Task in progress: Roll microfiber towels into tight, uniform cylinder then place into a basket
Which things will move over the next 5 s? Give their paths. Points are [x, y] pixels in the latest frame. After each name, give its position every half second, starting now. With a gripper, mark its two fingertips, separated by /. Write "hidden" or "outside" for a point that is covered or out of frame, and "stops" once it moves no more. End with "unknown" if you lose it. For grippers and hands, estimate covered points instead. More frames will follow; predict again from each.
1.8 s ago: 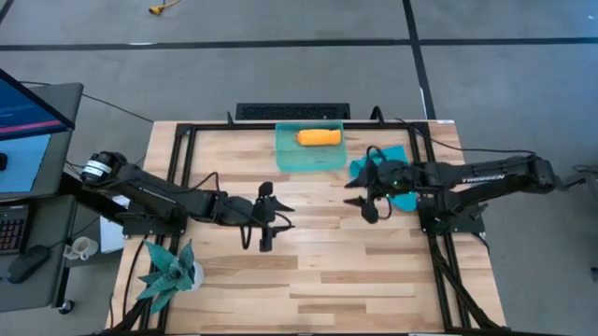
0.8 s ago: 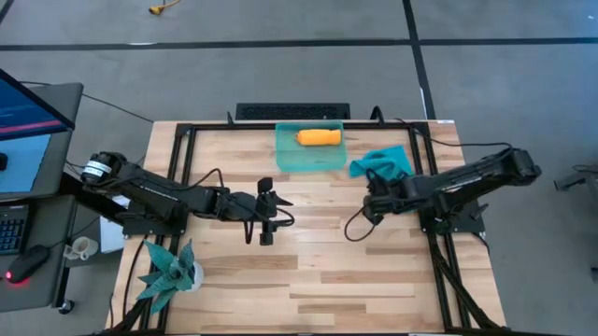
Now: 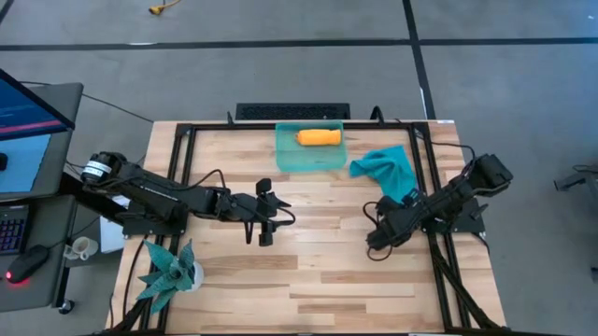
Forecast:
teal microfiber towel: [388, 175] [388, 175] [388, 175] [388, 175] [388, 175] [388, 175] [388, 175] [387, 174] [383, 179] [377, 187] [374, 190]
robot's left gripper: [292, 206]/[293, 220] [292, 206]/[293, 220] [295, 204]/[295, 219] [295, 204]/[295, 219] [295, 204]/[295, 219] [294, 205]/[294, 219] [292, 202]/[293, 216] [293, 202]/[294, 216] [293, 203]/[293, 217] [294, 209]/[293, 223] [303, 212]/[302, 226]
robot's right gripper: [396, 213]/[406, 202] [400, 217]/[411, 207] [402, 216]/[411, 207] [404, 211]/[408, 206] [406, 212]/[410, 205] [407, 209]/[410, 204] [408, 205]/[408, 204] [403, 208]/[403, 208] [387, 217]/[387, 217] [371, 224]/[371, 224] [364, 226]/[364, 226]

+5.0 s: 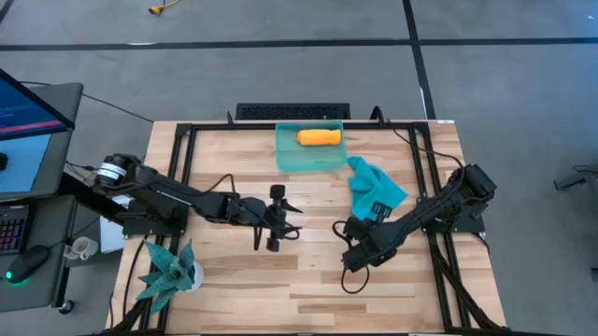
teal microfiber towel: [374, 190] [367, 195] [362, 200] [361, 203] [361, 203] [360, 203] [358, 203] [337, 212] [309, 237] [306, 258] [303, 278]
robot's left gripper: [303, 212]/[302, 226] [315, 220]/[313, 235] [335, 226]/[333, 239] [339, 215]/[338, 227] [340, 206]/[339, 218] [336, 201]/[336, 211] [328, 199]/[328, 200] [296, 192]/[296, 192] [256, 208]/[256, 208] [248, 251]/[248, 251] [245, 289]/[245, 289]
robot's right gripper: [364, 226]/[364, 226] [363, 229]/[363, 229] [364, 228]/[364, 228] [366, 232]/[366, 232] [366, 233]/[366, 233] [366, 233]/[366, 233] [372, 234]/[372, 234] [371, 239]/[371, 239] [358, 236]/[358, 236] [357, 255]/[357, 255] [363, 272]/[363, 272]

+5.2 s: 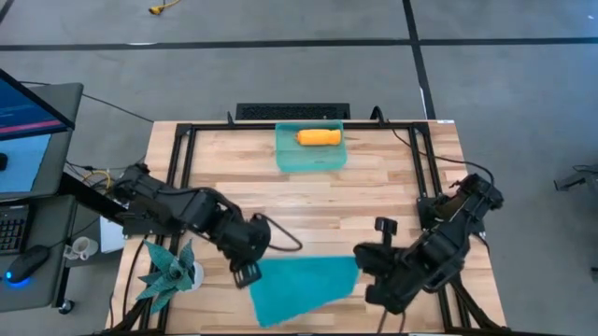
teal microfiber towel: [302, 286] [313, 247] [314, 233] stops
robot's left gripper: [247, 267]/[247, 267] [261, 218]/[261, 218] [271, 207]/[271, 207] [273, 198]/[273, 198] [274, 198]/[274, 198] [274, 193]/[274, 193] [275, 188]/[275, 188] [269, 210]/[269, 210] [269, 223]/[269, 223] [271, 223]/[271, 223] [274, 191]/[274, 191]
robot's right gripper: [363, 261]/[363, 261] [359, 228]/[359, 228] [361, 216]/[361, 216] [359, 216]/[359, 216] [357, 217]/[358, 217] [357, 217]/[357, 217] [358, 214]/[358, 214] [351, 232]/[351, 232] [352, 240]/[352, 240] [351, 241]/[351, 241] [357, 210]/[357, 210]

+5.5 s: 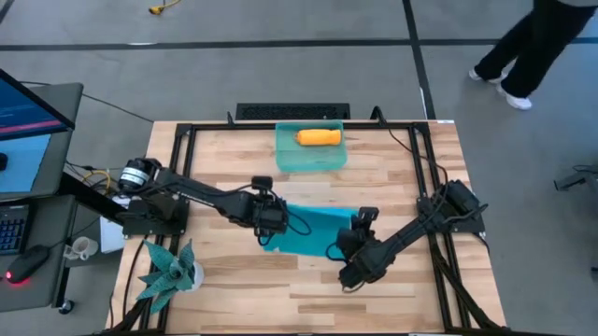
robot's left gripper: [271, 199]/[271, 199] [268, 224]/[268, 224] [266, 237]/[266, 237] [266, 242]/[266, 242] [267, 252]/[267, 252] [265, 254]/[264, 261] [273, 255]/[272, 263] [277, 246]/[276, 253] [299, 234]/[298, 241] [301, 243]/[300, 250] [297, 244]/[298, 251]
robot's right gripper: [354, 217]/[354, 217] [349, 243]/[349, 243] [349, 245]/[349, 245] [350, 248]/[350, 248] [351, 253]/[351, 253] [353, 258]/[353, 253] [360, 257]/[360, 247] [369, 245]/[369, 239] [358, 236]/[359, 235] [345, 251]/[345, 250] [351, 243]/[351, 242]

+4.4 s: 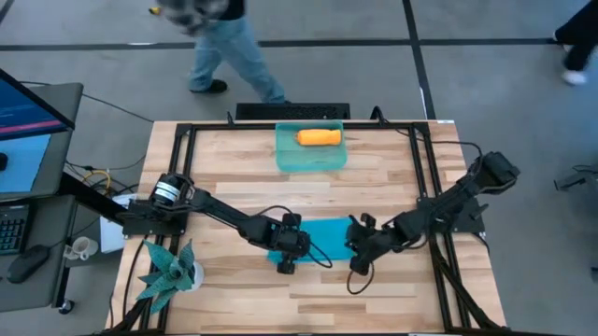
teal microfiber towel: [312, 240] [311, 240] [310, 241] [310, 241] [310, 242] [310, 242] [310, 241] [307, 237] [304, 234] stops
robot's left gripper: [301, 242]/[300, 249] [298, 244]/[298, 251] [301, 248]/[301, 255] [322, 238]/[321, 245] [324, 222]/[324, 229] [323, 230]/[322, 237] [325, 228]/[325, 234] [313, 224]/[315, 229] [308, 215]/[310, 220] [291, 221]/[292, 229] [293, 237]/[292, 243]
robot's right gripper: [344, 246]/[345, 245] [348, 245]/[349, 245] [356, 217]/[356, 216] [359, 193]/[360, 192] [361, 193]/[362, 192] [352, 187]/[352, 186] stops

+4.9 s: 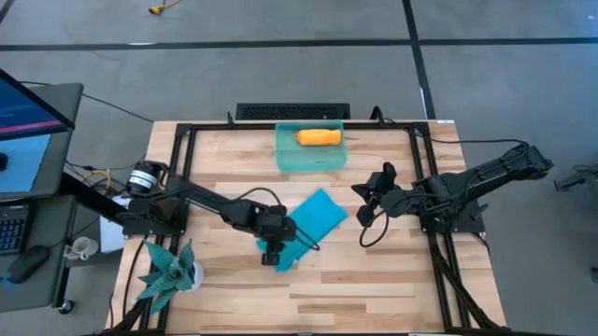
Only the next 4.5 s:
teal microfiber towel: [302, 231] [308, 225] [311, 223] [311, 223] [311, 223] [311, 222] [313, 216] stops
robot's left gripper: [287, 238]/[287, 245] [296, 236]/[296, 242] [313, 226]/[315, 232] [290, 206]/[293, 212] [283, 203]/[286, 209] [283, 203]/[286, 209] [283, 203]/[286, 209] [276, 202]/[279, 209] [269, 206]/[272, 213] [268, 206]/[271, 213]
robot's right gripper: [351, 188]/[352, 187] [351, 188]/[352, 187] [351, 188]/[352, 187] [344, 200]/[344, 199] [342, 202]/[343, 201] [344, 208]/[345, 207] [342, 190]/[342, 189] [326, 209]/[327, 208] [306, 225]/[307, 224] [298, 246]/[298, 245]

